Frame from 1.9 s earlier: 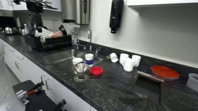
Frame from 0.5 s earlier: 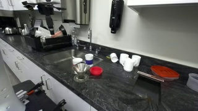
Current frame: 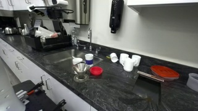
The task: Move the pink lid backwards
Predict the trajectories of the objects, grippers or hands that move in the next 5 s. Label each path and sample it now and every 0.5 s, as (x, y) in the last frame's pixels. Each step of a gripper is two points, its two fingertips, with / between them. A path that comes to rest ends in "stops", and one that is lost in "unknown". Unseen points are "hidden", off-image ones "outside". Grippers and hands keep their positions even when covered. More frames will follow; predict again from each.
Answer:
gripper: (62, 39)/(63, 37) (62, 39)/(63, 37) (62, 39)/(63, 37) (62, 39)/(63, 37) (69, 39)/(69, 37) (77, 47)/(78, 44) (78, 47)/(78, 43) (77, 48)/(79, 44) (85, 54)/(88, 50) (88, 59)/(92, 55) (88, 59)/(91, 55)

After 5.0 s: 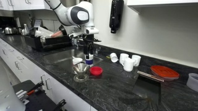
pink lid: (96, 71) (96, 71) (96, 71) (96, 71) (96, 71) (97, 70) (97, 69) (98, 64) (99, 58) (99, 54) (100, 54)
gripper: (88, 59)/(91, 55) (86, 58)/(91, 54) (90, 61)/(97, 57) (95, 64)/(102, 60) (98, 69)/(106, 66) (99, 70)/(104, 69) (101, 69)/(103, 69) (104, 66)/(105, 65) (103, 57)/(104, 57) (102, 53)/(103, 52) (102, 53)/(103, 52)

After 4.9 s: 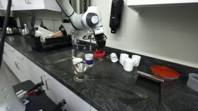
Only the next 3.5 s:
pink lid: (99, 54) (101, 54) (102, 55) (104, 56) (105, 58) (107, 60) (108, 61) (110, 62)
gripper: (102, 53)/(103, 52) (103, 53)/(104, 53) (102, 54)/(102, 53) (104, 56)/(104, 55) (105, 57)/(105, 56) (104, 60)/(103, 60) (107, 61)/(106, 61) (110, 61)/(107, 60)

